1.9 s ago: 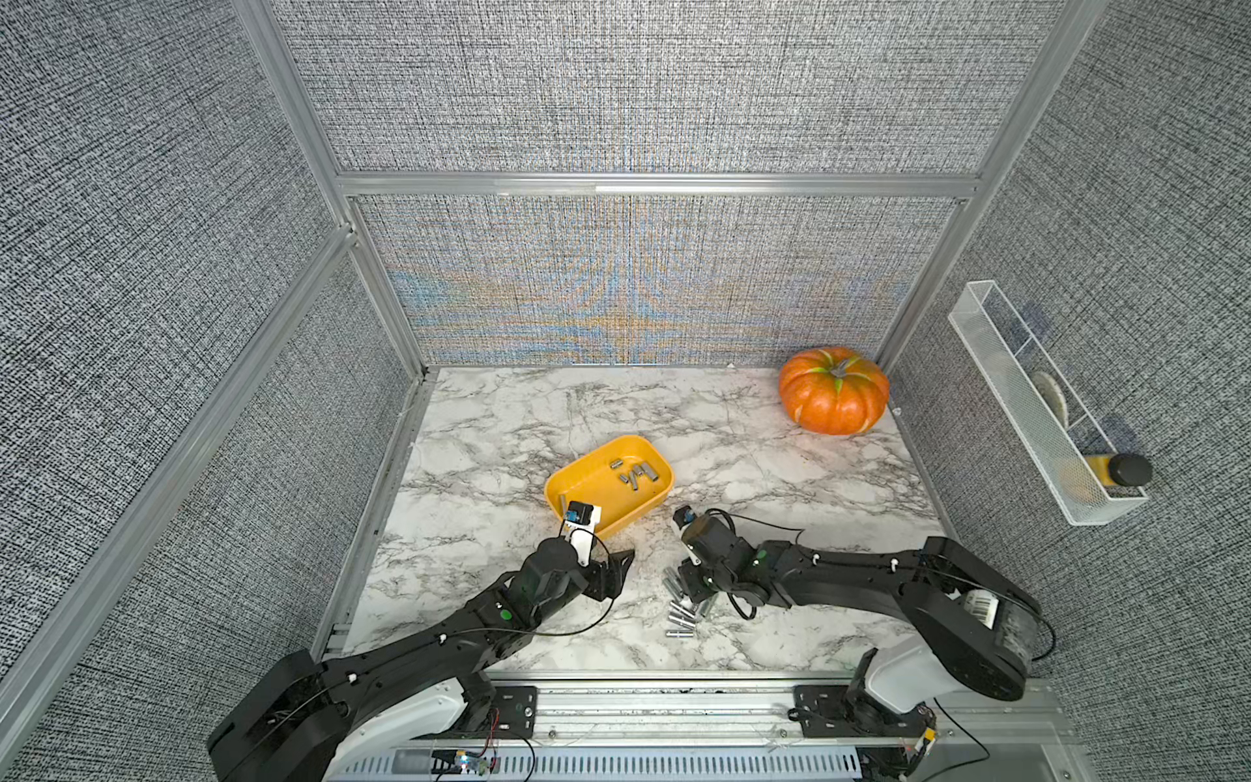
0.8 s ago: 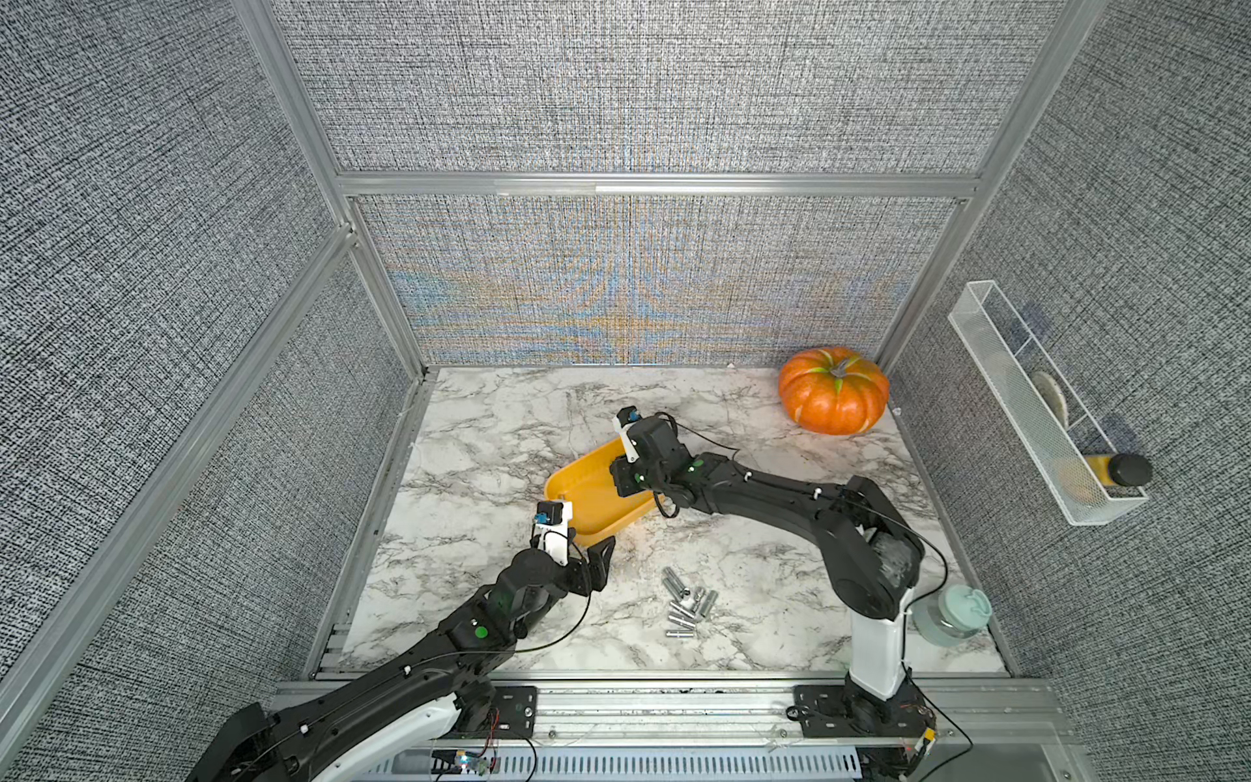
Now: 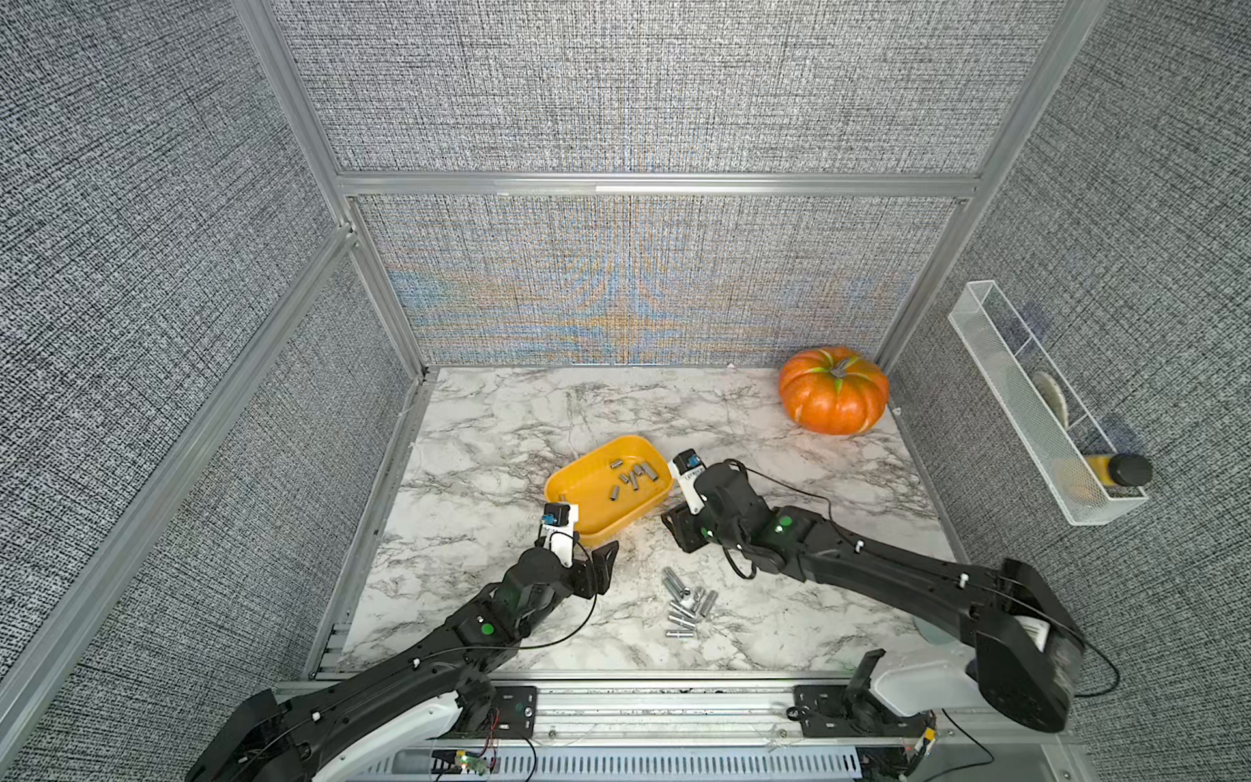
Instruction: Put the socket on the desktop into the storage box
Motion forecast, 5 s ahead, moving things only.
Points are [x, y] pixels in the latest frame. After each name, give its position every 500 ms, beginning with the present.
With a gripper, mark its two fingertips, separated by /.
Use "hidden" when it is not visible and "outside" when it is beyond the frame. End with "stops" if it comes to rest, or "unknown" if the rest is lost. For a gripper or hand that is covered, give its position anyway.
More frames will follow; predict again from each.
long metal socket: [674, 579] [674, 579] hidden hidden hidden hidden hidden hidden hidden [582, 489] [579, 492]
robot's right gripper: [662, 516]/[681, 507] [673, 568]/[690, 557] [663, 572]/[675, 564] [665, 571]/[675, 564] [667, 570]/[677, 563] [672, 563]/[681, 558] [680, 556]/[688, 552] [635, 481]/[643, 478] [594, 455]/[601, 452] [596, 460]/[611, 455] [642, 509]/[659, 500]

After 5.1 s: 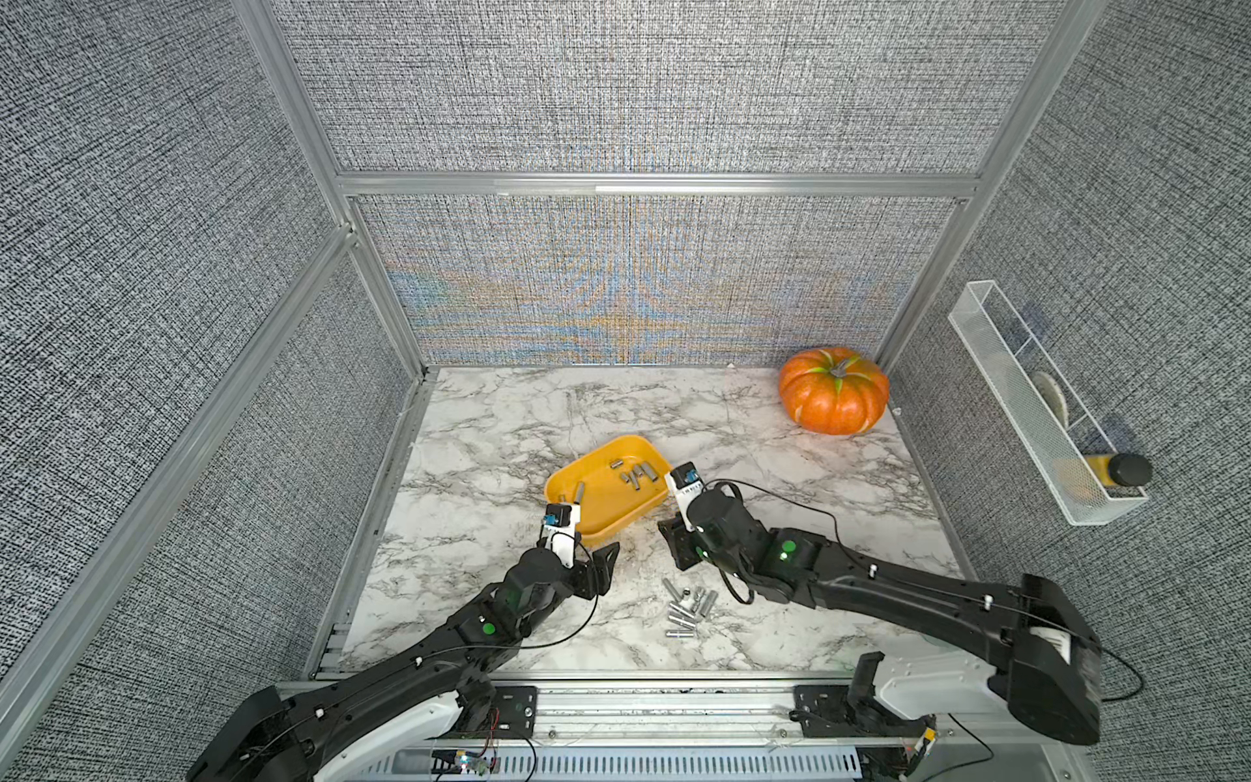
long metal socket: [708, 604] hidden hidden hidden hidden hidden hidden hidden hidden [614, 491] [614, 491]
robot's right gripper: [658, 524]/[675, 516] [702, 595]/[723, 588] [699, 606]/[723, 600] [697, 604]/[720, 600] [702, 605]/[719, 602] [709, 600]/[719, 598] [722, 581]/[727, 580] [646, 474]/[652, 473] [608, 459]/[616, 457] [635, 481]/[650, 476] [669, 551]/[683, 542]

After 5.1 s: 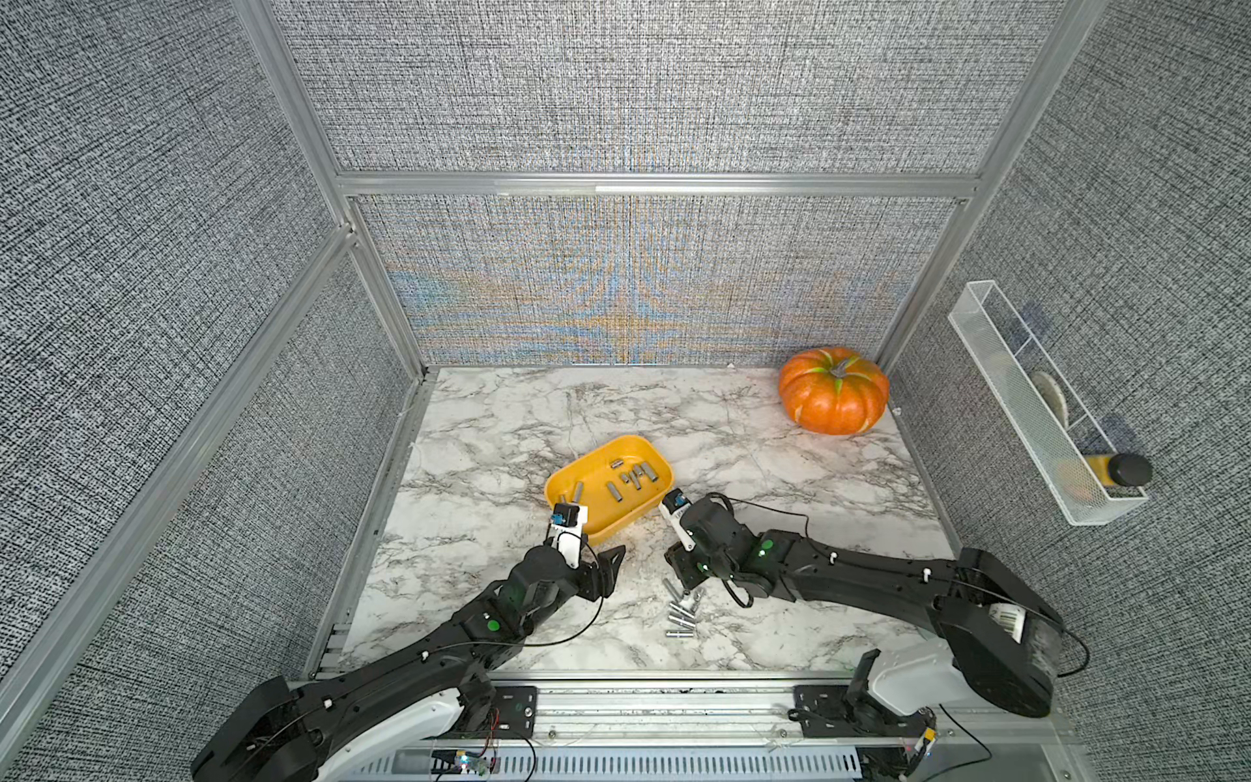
long metal socket: [670, 588] hidden hidden hidden hidden hidden hidden hidden [618, 489] stops
robot's left gripper: [588, 538]/[624, 549] [587, 536]/[623, 548] [585, 535]/[621, 546] [584, 534]/[621, 545] [584, 534]/[621, 545] [583, 532]/[620, 543] [581, 529]/[618, 540] [581, 531]/[617, 542] [597, 540]/[631, 554] [671, 569]/[694, 592] [688, 580]/[702, 596]
robot's right gripper: [665, 557]/[679, 548] [655, 570]/[667, 560] [656, 583]/[667, 573] [660, 584]/[667, 578] [657, 580]/[662, 576] [652, 533]/[657, 531] [612, 464]/[617, 463] [602, 458]/[618, 453] [685, 487]/[704, 482] [756, 517]/[778, 515] [765, 517]/[788, 516]

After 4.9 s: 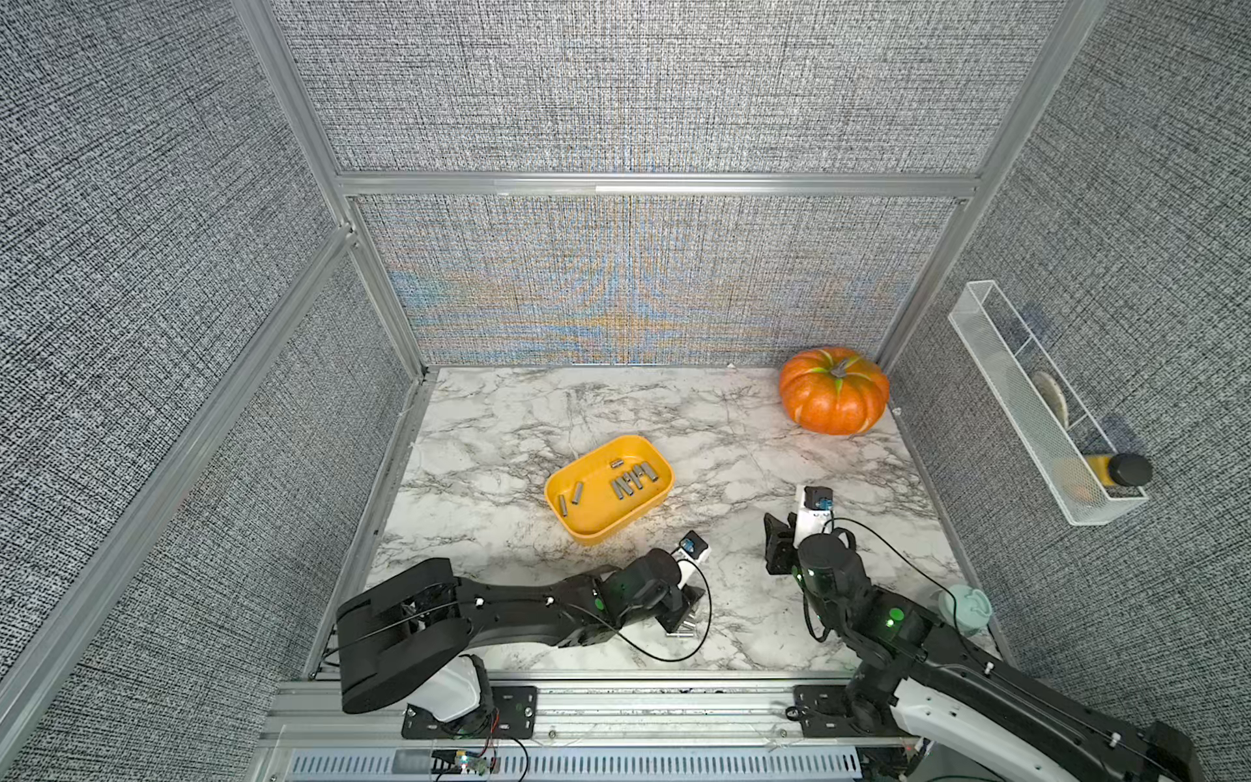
robot's left gripper: [687, 576]/[703, 593] [687, 584]/[701, 599] [685, 589]/[695, 600] [684, 589]/[692, 598] [684, 581]/[691, 587] [604, 496]/[612, 497] [581, 490]/[601, 489] [648, 509]/[670, 520] [714, 557]/[732, 575] [695, 576]/[709, 591] [697, 583]/[708, 596]
robot's right gripper: [765, 516]/[788, 516] [763, 518]/[786, 518] [761, 519]/[783, 519] [758, 520]/[781, 519] [757, 521]/[780, 519] [748, 524]/[769, 522] [742, 527]/[763, 525] [756, 519]/[777, 519] [791, 516]/[813, 520] stops

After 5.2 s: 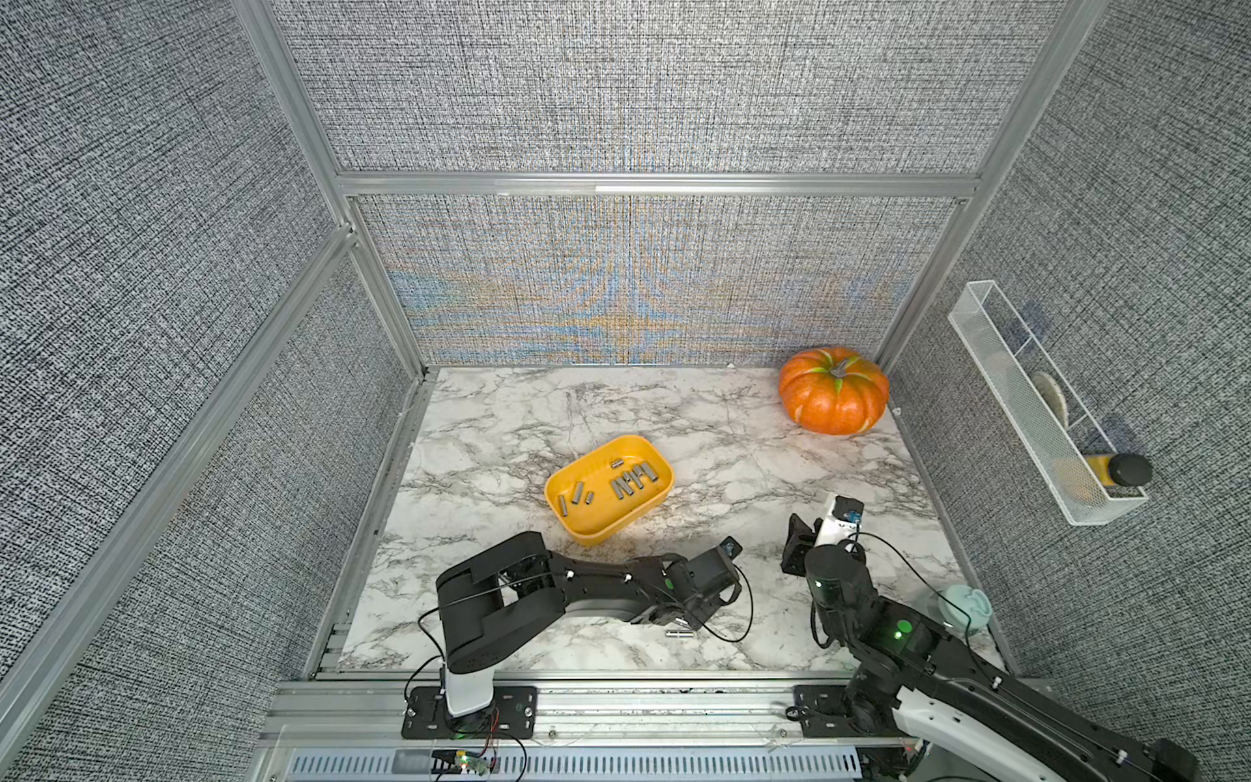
robot's left gripper: [698, 586]/[706, 594] [677, 539]/[685, 545] [603, 484]/[612, 485] [592, 481]/[621, 484] [601, 548]/[627, 561] stops
robot's right gripper: [792, 517]/[815, 521] [790, 516]/[812, 520] [750, 524]/[771, 523] [732, 529]/[752, 526] [697, 584]/[714, 585] [683, 600]/[700, 604] [684, 601]/[700, 605] [680, 602]/[696, 605] [683, 601]/[695, 603] [686, 600]/[692, 601] [687, 544]/[692, 545]

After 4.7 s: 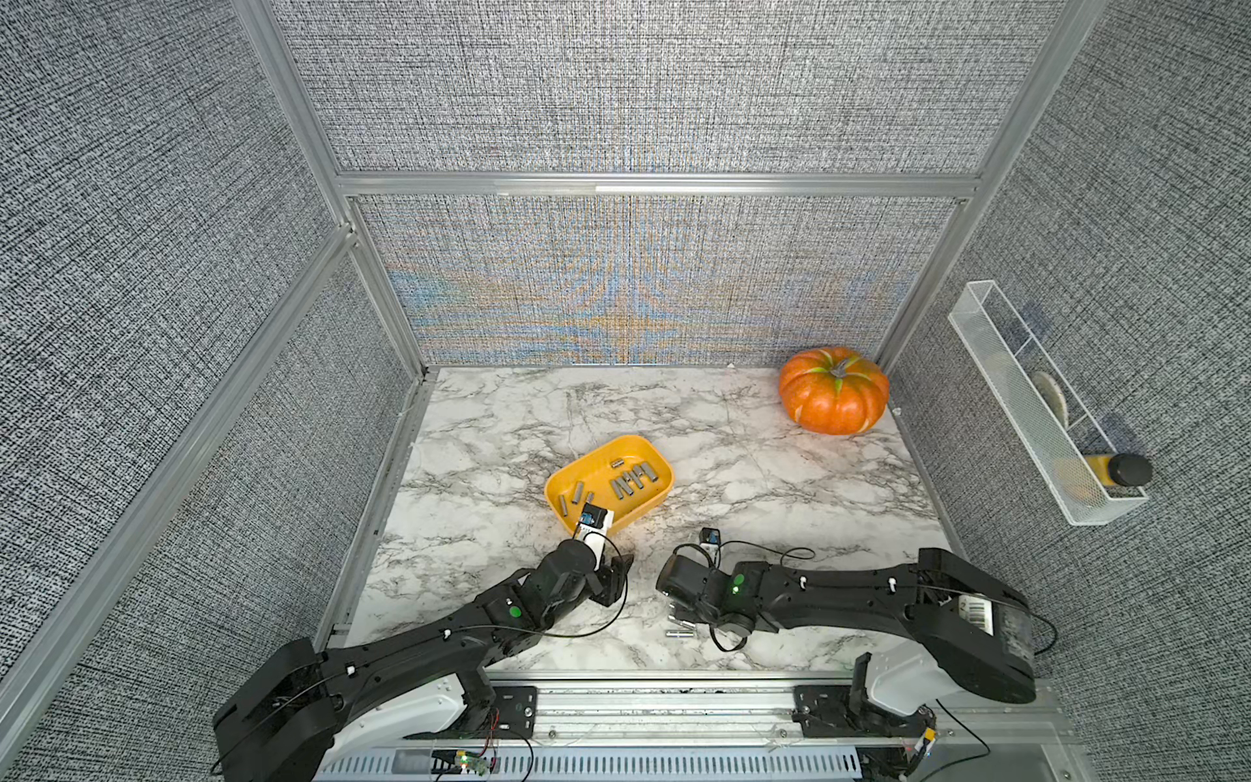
robot's right gripper: [688, 597]/[694, 598] [672, 506]/[677, 507] [622, 465]/[628, 465] [639, 497]/[657, 491] [685, 596]/[703, 583] [672, 604]/[687, 591] [673, 608]/[684, 598] [675, 606]/[684, 598] [687, 547]/[691, 546] [616, 457]/[620, 456] [617, 463]/[634, 458]

